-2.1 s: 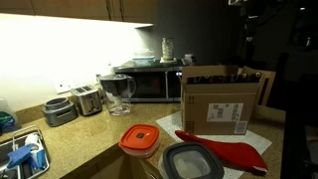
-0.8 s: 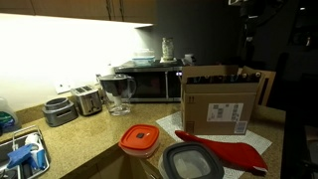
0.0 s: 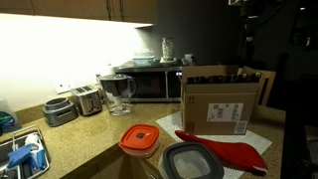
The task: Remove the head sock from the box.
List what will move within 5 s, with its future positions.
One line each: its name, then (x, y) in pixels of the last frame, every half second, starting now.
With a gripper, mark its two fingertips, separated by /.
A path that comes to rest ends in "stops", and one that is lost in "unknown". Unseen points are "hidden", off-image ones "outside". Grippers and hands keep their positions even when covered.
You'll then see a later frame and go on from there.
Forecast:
robot gripper: (247, 59)/(243, 56) (247, 59)/(243, 56) (247, 59)/(243, 56) (242, 61)/(239, 58) (227, 68)/(228, 64) (218, 75)/(220, 70) (219, 84)/(221, 78) (218, 90)/(220, 84) (217, 97)/(219, 90) (217, 98)/(218, 92) (218, 100)/(220, 97)

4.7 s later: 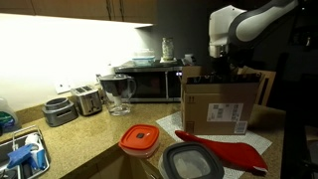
black and white Raiders beanie: hidden hidden hidden hidden (222, 92) (219, 83) (214, 69) (210, 60) (208, 52) (207, 44) (207, 43)
robot gripper: (217, 98)/(219, 92) (219, 101)/(220, 99) (220, 96)/(221, 95) (221, 87)/(223, 86) (222, 73)/(224, 72) (220, 63)/(222, 62) (216, 48)/(217, 47) (212, 37)/(214, 37) (209, 27)/(211, 27) (208, 16)/(210, 16) (210, 12)/(212, 12)

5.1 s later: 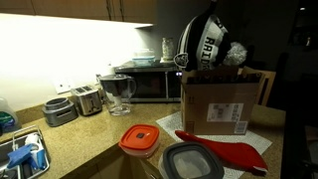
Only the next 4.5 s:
black and white Raiders beanie: (208, 44) (211, 48) (216, 57) (223, 77) (222, 140) (222, 140) (222, 141) stops
robot gripper: (211, 11)/(213, 11) (216, 12)/(218, 12) (221, 21)/(223, 21) (225, 39)/(227, 39) (224, 47)/(233, 46) (226, 48)/(229, 46) (227, 49)/(225, 47) (227, 52)/(224, 49) (225, 57)/(224, 53) (224, 61)/(224, 57)

